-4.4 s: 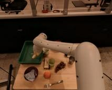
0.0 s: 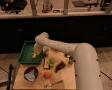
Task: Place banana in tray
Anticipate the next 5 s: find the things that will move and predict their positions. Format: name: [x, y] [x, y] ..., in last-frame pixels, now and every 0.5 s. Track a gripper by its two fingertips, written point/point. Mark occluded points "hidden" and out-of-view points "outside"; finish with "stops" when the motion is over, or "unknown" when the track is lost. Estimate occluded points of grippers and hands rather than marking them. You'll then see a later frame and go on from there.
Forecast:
robot's right gripper: [37, 55]/[33, 52] [39, 57]/[30, 50] stops

